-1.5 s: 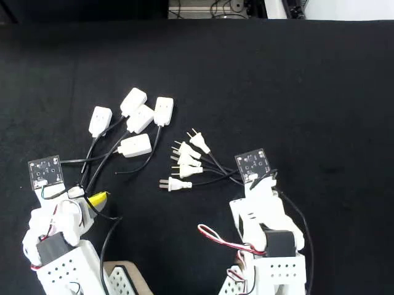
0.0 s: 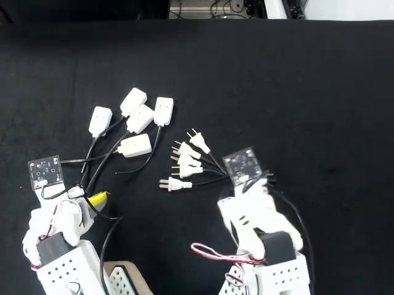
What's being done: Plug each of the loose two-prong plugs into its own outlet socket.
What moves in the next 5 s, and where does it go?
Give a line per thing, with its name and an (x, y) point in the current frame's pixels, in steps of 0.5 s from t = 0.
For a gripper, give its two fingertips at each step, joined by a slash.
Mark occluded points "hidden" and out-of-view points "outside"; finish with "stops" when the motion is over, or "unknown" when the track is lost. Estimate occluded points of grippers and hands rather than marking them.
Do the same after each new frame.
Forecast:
left gripper: (108, 193)/(67, 192) (108, 193)/(67, 192) (108, 193)/(67, 192) (108, 193)/(67, 192) (92, 174)/(41, 176) (84, 141)/(19, 151) (80, 134)/(31, 136) (103, 125)/(69, 124) (109, 124)/(78, 120) (123, 126)/(90, 123) (114, 121)/(84, 119)
right gripper: (233, 187)/(241, 184) (237, 162)/(250, 160) (212, 154)/(227, 157) (213, 158)/(226, 163) (239, 155)/(252, 163) (244, 155)/(257, 163) stops

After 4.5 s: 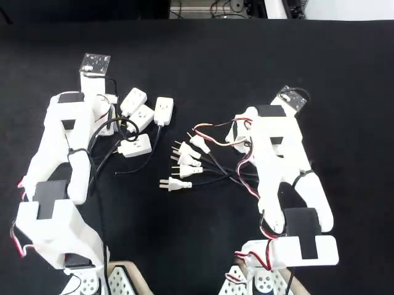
white outlet socket with black cord: (100, 122) (93, 121) (86, 121) hidden hidden hidden hidden hidden hidden hidden hidden
white outlet socket with black cord: (133, 102) (127, 100) (121, 97) (112, 99) (94, 99) (89, 103) (87, 106) (87, 106) (84, 107) (75, 110) (76, 114)
left gripper: (123, 126)/(90, 123) (114, 121)/(84, 119) (104, 116)/(78, 116) (97, 113)/(67, 113) (83, 110)/(51, 115) (82, 122)/(47, 126) (80, 130)/(46, 132) (75, 129)/(46, 130) (74, 134)/(47, 135) (68, 134)/(45, 137) (67, 135)/(44, 138)

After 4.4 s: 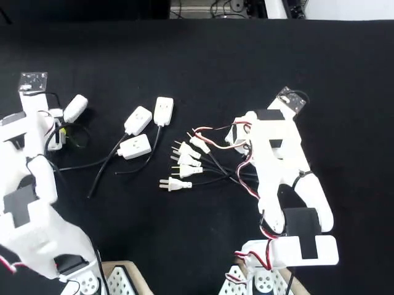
white outlet socket with black cord: (75, 109) (76, 113) (77, 118) (78, 122) stops
left gripper: (68, 133)/(45, 136) (67, 134)/(44, 138) (67, 135)/(43, 139) (67, 136)/(42, 141) (64, 136)/(46, 139) (70, 144)/(54, 147) (81, 159)/(65, 160) (127, 195)/(104, 187) (160, 221)/(132, 206) (144, 205)/(119, 194) (120, 196)/(95, 191)
right gripper: (244, 158)/(256, 166) (244, 158)/(256, 166) (244, 158)/(256, 166) (244, 158)/(256, 166) (244, 158)/(256, 166) (244, 158)/(256, 166) (244, 158)/(256, 166) (250, 158)/(263, 167) (255, 159)/(268, 167) (255, 159)/(268, 167) (230, 172)/(246, 176)

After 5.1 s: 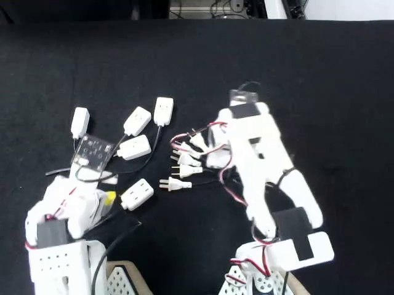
white two-prong plug with black cord: (177, 184) (176, 182) (176, 180) (187, 186) (193, 189) (191, 189) (191, 189) (193, 189) (197, 191) hidden hidden
left gripper: (115, 194)/(89, 191) (114, 199)/(89, 195) (113, 203)/(89, 200) stops
right gripper: (223, 176)/(241, 178) (216, 177)/(229, 177) (209, 178)/(218, 177) (206, 166)/(213, 163) (199, 155)/(209, 150) (189, 166)/(205, 159) (184, 191)/(202, 183) (186, 191)/(202, 186) (192, 191)/(204, 187) (200, 189)/(208, 182) (206, 189)/(212, 181)

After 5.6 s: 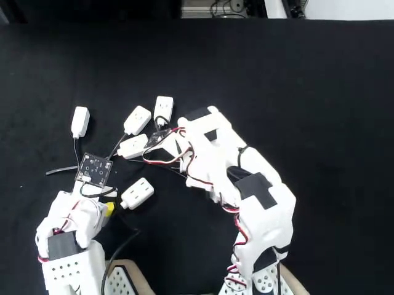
white outlet socket with black cord: (137, 194) (137, 194) (137, 194) (137, 194) (138, 194) (154, 197) stops
white two-prong plug with black cord: (213, 190) (217, 189) (217, 186) (215, 183) hidden (163, 139) (152, 160) (146, 178) (157, 179) hidden hidden
left gripper: (114, 205)/(92, 200) (114, 205)/(92, 200) (114, 205)/(92, 200) (114, 205)/(92, 200) (119, 205)/(96, 200) (151, 175)/(109, 173) (151, 170)/(106, 169) (151, 170)/(107, 169) (139, 188)/(107, 183) (150, 198)/(126, 189) (154, 193)/(128, 186)
right gripper: (209, 194)/(215, 185) (213, 193)/(220, 185) (213, 190)/(220, 182) (211, 186)/(219, 178) (188, 154)/(196, 146) (157, 141)/(169, 134) (146, 161)/(159, 156) (140, 179)/(152, 173) (151, 181)/(162, 174) (200, 164)/(211, 159) (222, 156)/(233, 153)

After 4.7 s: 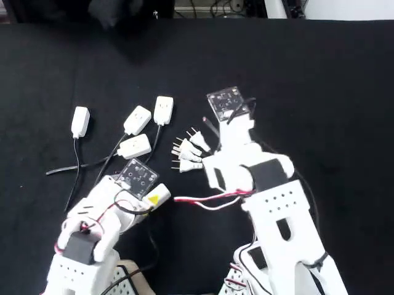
white outlet socket with black cord: (154, 197) (154, 197) (154, 197) (150, 191) (147, 187) (146, 187) (145, 187) (145, 187) (144, 190) stops
left gripper: (158, 197)/(135, 187) (151, 190)/(123, 184) (157, 201)/(130, 191) (150, 208)/(129, 196) (127, 201)/(101, 195) (110, 199)/(78, 196) (110, 201)/(79, 197) stops
right gripper: (222, 156)/(233, 153) (222, 156)/(233, 153) (223, 156)/(234, 153) (224, 156)/(235, 154) (197, 169)/(206, 164) (164, 183)/(172, 175) (156, 185)/(164, 178) (162, 176)/(171, 170) (161, 178)/(170, 171) (160, 182)/(169, 175) (159, 187)/(168, 180)

